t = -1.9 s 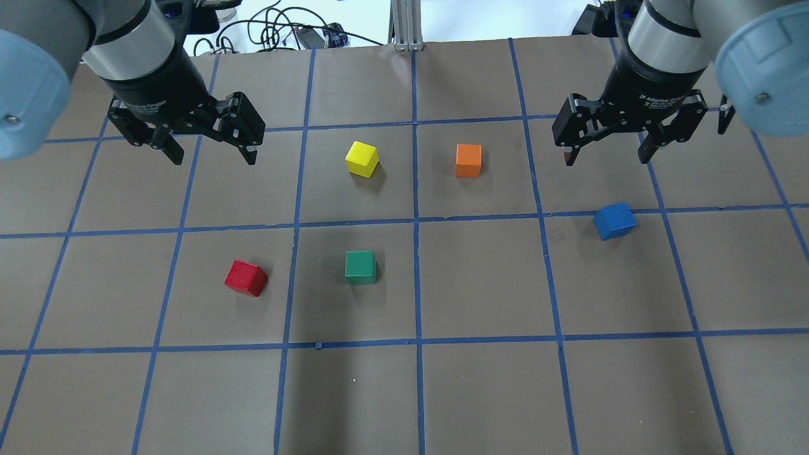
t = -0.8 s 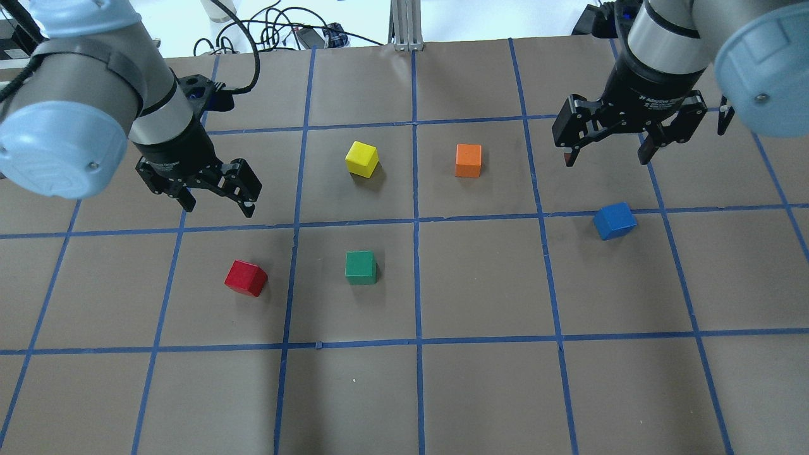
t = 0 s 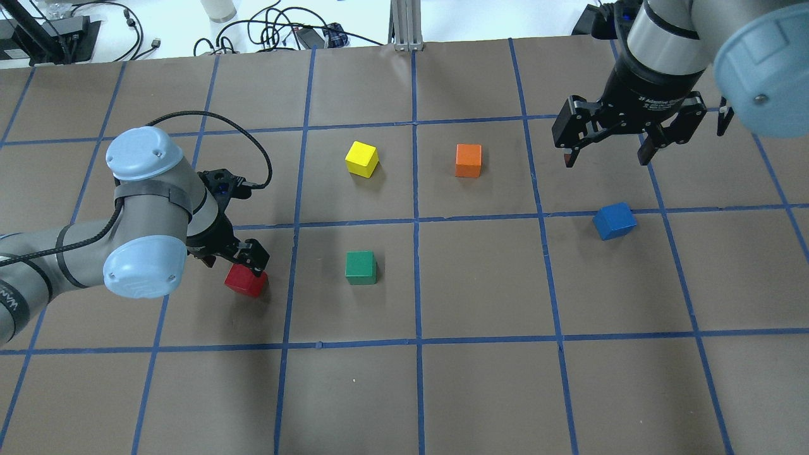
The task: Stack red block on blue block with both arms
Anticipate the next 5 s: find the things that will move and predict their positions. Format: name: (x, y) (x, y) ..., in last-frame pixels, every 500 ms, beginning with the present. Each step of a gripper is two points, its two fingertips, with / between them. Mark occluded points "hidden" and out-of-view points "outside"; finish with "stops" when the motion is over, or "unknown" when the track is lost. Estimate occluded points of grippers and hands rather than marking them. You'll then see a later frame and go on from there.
red block: (247, 278) (245, 277) (249, 257) (301, 189) (382, 176) (410, 197) (413, 203) stops
robot's left gripper: (213, 263)/(257, 271) (224, 272)/(262, 279) (236, 252)/(261, 257) (288, 184)/(316, 184) (369, 171)/(397, 170) (395, 193)/(421, 194) (400, 196)/(426, 200) (353, 163)/(400, 168) (244, 143)/(299, 151) (199, 155)/(263, 163) (191, 158)/(255, 165)
robot's right gripper: (570, 162)/(637, 160) (570, 163)/(637, 161) (570, 164)/(637, 162) (570, 164)/(637, 163) (567, 166)/(634, 165) (566, 163)/(632, 162) (565, 163)/(630, 162) (565, 167)/(630, 167) (549, 166)/(610, 166) (497, 167)/(554, 168) (441, 172)/(492, 177)

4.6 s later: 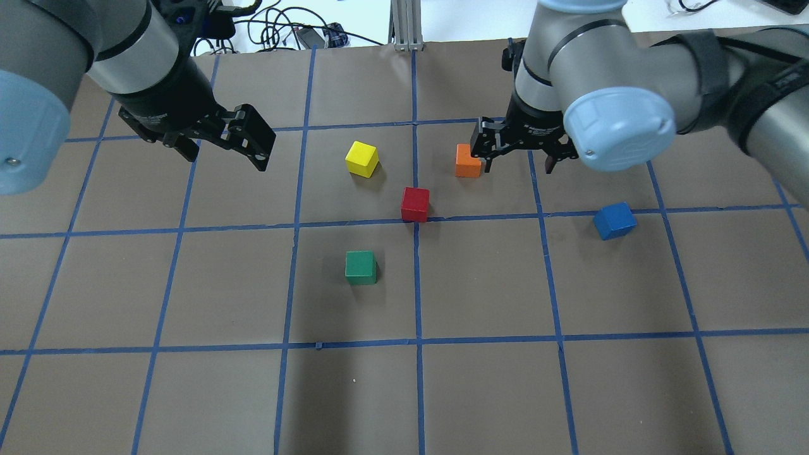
red block: (415, 205) (415, 205) (415, 205) (415, 205) (415, 205) (417, 201) (463, 189) (525, 174) (584, 177) (627, 193) (624, 195)
robot's left gripper: (198, 156)/(263, 164) (189, 159)/(253, 165) (187, 160)/(251, 165) (192, 160)/(256, 163) (192, 162)/(256, 165) (189, 163)/(253, 167) (184, 170)/(248, 175) stops
robot's right gripper: (489, 167)/(545, 169) (436, 172)/(486, 177) (410, 186)/(457, 192) (396, 194)/(440, 199) (395, 204)/(438, 208) (404, 203)/(429, 205) (427, 177)/(454, 181) (499, 163)/(530, 166) (574, 182)/(605, 181) (611, 196)/(640, 191) (609, 198)/(636, 190)

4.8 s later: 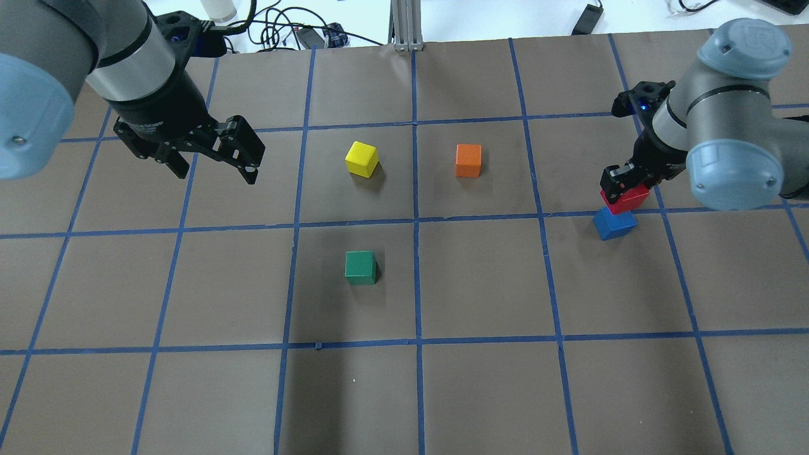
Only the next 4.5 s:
robot's right gripper: (611, 198)/(638, 191) (608, 199)/(634, 191) (614, 208)/(640, 201) (615, 207)/(641, 200) (614, 208)/(640, 201) (611, 210)/(647, 200) (615, 198)/(661, 187) (635, 162)/(690, 155) (594, 154)/(656, 151) (570, 160)/(634, 157)

